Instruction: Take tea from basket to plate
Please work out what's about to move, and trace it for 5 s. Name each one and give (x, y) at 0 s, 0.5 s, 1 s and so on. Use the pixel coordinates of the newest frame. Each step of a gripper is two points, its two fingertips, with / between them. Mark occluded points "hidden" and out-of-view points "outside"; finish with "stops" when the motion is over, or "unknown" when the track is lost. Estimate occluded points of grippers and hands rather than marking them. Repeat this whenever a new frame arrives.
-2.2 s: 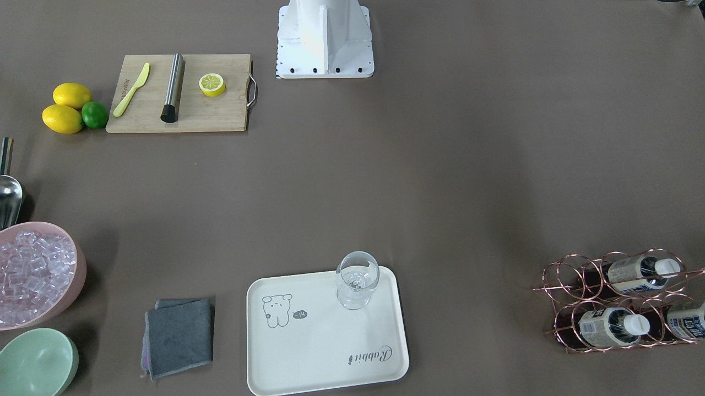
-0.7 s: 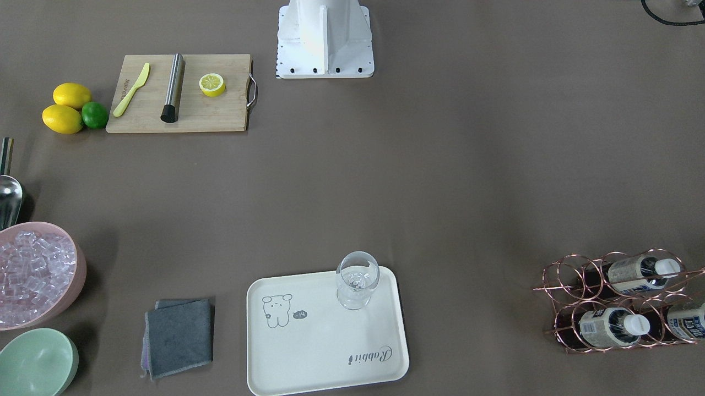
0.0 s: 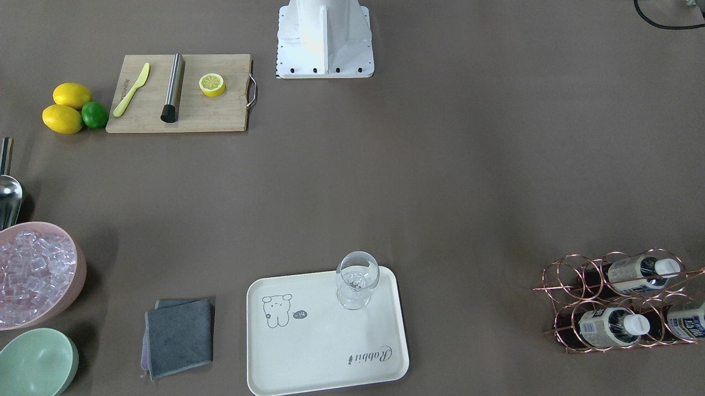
copper wire basket: (630, 300) (630, 300) (630, 300) (630, 300) (632, 290) (634, 277) (636, 264) (582, 221) (515, 170) (468, 161) (419, 147)
tea bottle with white cap: (600, 327) (600, 327) (600, 327) (600, 327) (602, 317) (604, 304) (606, 291) (545, 245) (469, 191) (427, 187) (384, 174)
tea bottle with white cap: (632, 275) (632, 275) (632, 275) (632, 275) (636, 266) (642, 253) (647, 241) (594, 198) (528, 148) (476, 139) (424, 126)
tea bottle with white cap: (685, 322) (685, 322) (685, 322) (685, 322) (688, 315) (692, 307) (695, 298) (642, 257) (576, 208) (529, 189) (477, 165)
robot's left gripper: outside outside outside outside outside outside outside outside (609, 104)/(612, 118) (526, 89)/(529, 102) (444, 72)/(446, 83)

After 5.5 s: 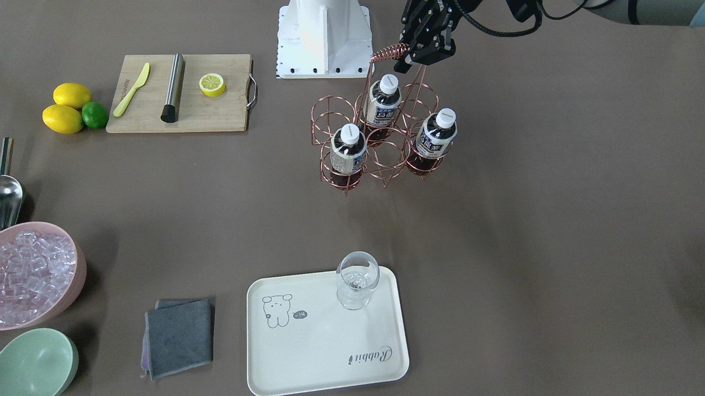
copper wire basket: (378, 128) (356, 120) (334, 112) (321, 110) (330, 120) (321, 117) (312, 114) stops
tea bottle with white cap: (347, 156) (324, 146) (301, 136) (287, 133) (292, 146) (283, 137) (274, 128) stops
tea bottle with white cap: (381, 108) (359, 102) (338, 96) (324, 95) (329, 107) (323, 101) (316, 95) stops
tea bottle with white cap: (432, 141) (408, 135) (384, 129) (369, 127) (374, 135) (364, 135) (354, 135) stops
robot's left gripper: (396, 61)/(399, 71) (365, 57)/(367, 67) (341, 47)/(342, 56) (331, 44)/(332, 54) (323, 48)/(324, 58) (315, 51)/(315, 61) (313, 51)/(314, 60) (317, 54)/(318, 63) (321, 57)/(321, 67) (323, 58)/(323, 67) (327, 56)/(328, 66)
robot's right gripper: outside outside outside outside outside outside outside outside outside (40, 145)/outside (151, 138)/(110, 131)

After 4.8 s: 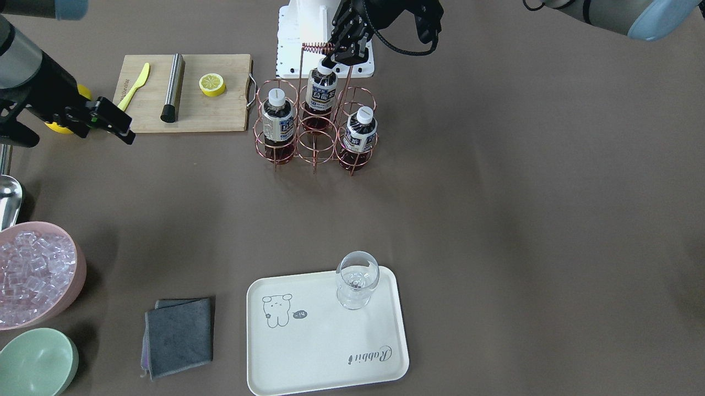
tea bottle with white cap: (278, 126) (278, 128) (278, 129) (279, 130) (279, 130) (279, 130) (278, 129) (277, 125) (275, 117) (272, 113) (273, 122)
robot's right gripper: (127, 141)/(84, 135) (197, 129)/(158, 119) (253, 116)/(211, 105) (283, 109)/(240, 98) (291, 114)/(252, 103) (291, 113)/(260, 104) (288, 110)/(266, 104) (285, 104)/(269, 100) (281, 90)/(265, 87) (277, 84)/(259, 81) (270, 81)/(251, 79)

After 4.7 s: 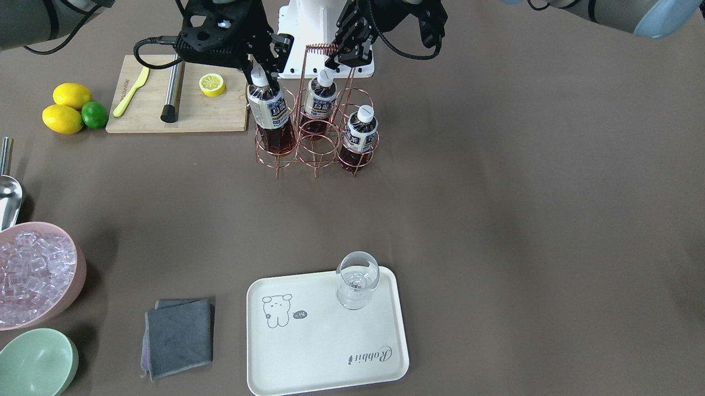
tea bottle with white cap: (270, 112) (275, 130) (280, 148) (284, 167) (280, 219) (276, 272) (275, 310) (279, 320) stops
tea bottle with white cap: (319, 103) (319, 104) (319, 104) (318, 105) (318, 105) (318, 105) (318, 105) (315, 104) (303, 103) stops
robot's left gripper: (329, 57)/(329, 67) (329, 57)/(329, 67) (329, 57)/(329, 67) (329, 57)/(329, 67) (329, 57)/(329, 67) (329, 57)/(329, 67) (329, 57)/(329, 67) (329, 57)/(329, 67) (329, 55)/(330, 69) (332, 39)/(334, 78) (332, 39)/(334, 78)
robot's right gripper: (273, 84)/(255, 82) (270, 77)/(251, 75) (281, 83)/(260, 80) (285, 136)/(264, 133) (283, 214)/(262, 212) (273, 265)/(253, 265) (271, 292)/(252, 292) (279, 299)/(259, 299) (291, 296)/(252, 298) (297, 271)/(240, 278) (220, 218)/(163, 228)

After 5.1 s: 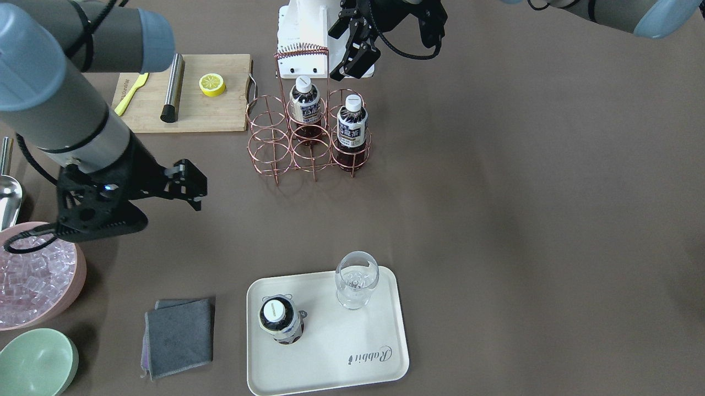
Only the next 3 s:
robot's right gripper: (194, 204)/(137, 215) (86, 151)/(29, 162) outside outside outside outside outside

